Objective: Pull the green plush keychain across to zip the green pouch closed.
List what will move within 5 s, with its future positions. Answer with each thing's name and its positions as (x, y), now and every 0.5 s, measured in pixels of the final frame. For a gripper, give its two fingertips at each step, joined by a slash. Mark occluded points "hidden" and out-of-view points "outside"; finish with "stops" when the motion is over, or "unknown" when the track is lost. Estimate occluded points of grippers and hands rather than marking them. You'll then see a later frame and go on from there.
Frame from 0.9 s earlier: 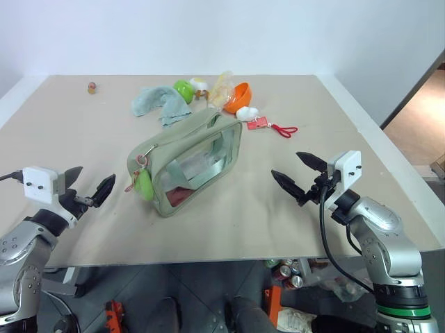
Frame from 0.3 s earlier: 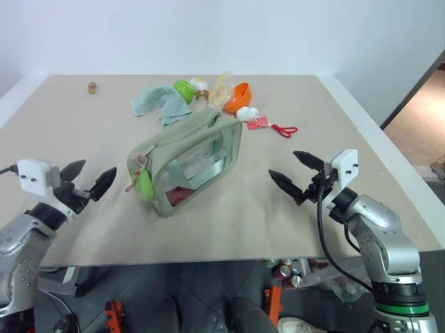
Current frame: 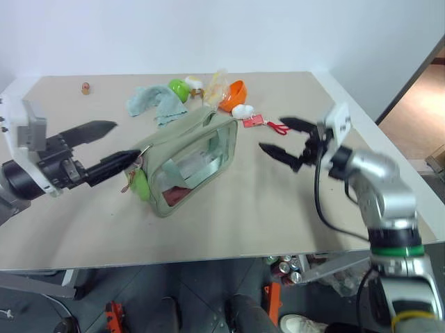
green zip pouch: (182, 160) (181, 161) (177, 160) (180, 162) (204, 169) (211, 171) (210, 171) (210, 172) (207, 169) (207, 174) (207, 174)
green plush keychain: (139, 182) (138, 188) (131, 191) (127, 182) (138, 174) (145, 173) (145, 171) (140, 170) (156, 96) (210, 140) (188, 139)
left gripper: (117, 124)/(141, 151) (132, 142)/(153, 167) (128, 134)/(151, 160) (130, 134)/(153, 159) (130, 126)/(154, 151) (117, 148)/(142, 165) (123, 163)/(148, 177) (134, 172)/(141, 177) (148, 99)/(152, 103) (205, 137)/(207, 146) (159, 142)/(174, 167)
right gripper: (279, 119)/(259, 144) (231, 114)/(222, 142) (230, 116)/(222, 131) (234, 127)/(228, 132) (262, 150)/(256, 155) (272, 156)/(265, 161) (271, 158)/(265, 162) (270, 159)/(264, 163) (267, 158)/(261, 163) stops

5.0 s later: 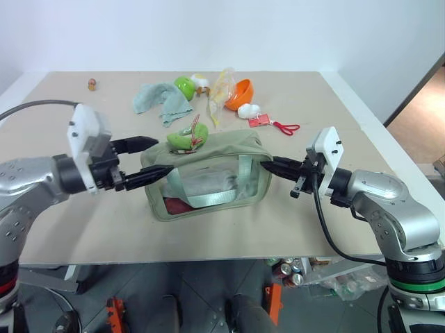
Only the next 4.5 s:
green zip pouch: (207, 174) (210, 175) (212, 175) (216, 176) (216, 176) (219, 170) (221, 159) (220, 155) (217, 156) (214, 158)
green plush keychain: (188, 139) (192, 139) (195, 140) (198, 141) (201, 143) (221, 120) (281, 100) (311, 124) (299, 147) (286, 170)
left gripper: (159, 142)/(174, 167) (161, 150)/(173, 168) (164, 159)/(172, 170) (165, 166)/(173, 170) (166, 166)/(173, 170) (167, 160)/(174, 163) (168, 148)/(175, 151) (164, 142)/(172, 146) (145, 135)/(162, 142) (126, 127)/(151, 137)
right gripper: (266, 157)/(260, 163) (253, 134)/(243, 146) (239, 111)/(227, 128) (218, 103)/(202, 122) (210, 125)/(201, 137) (226, 111)/(221, 118) (289, 94)/(283, 99) (321, 118)/(315, 122) (319, 120)/(304, 127) (317, 122)/(292, 133)

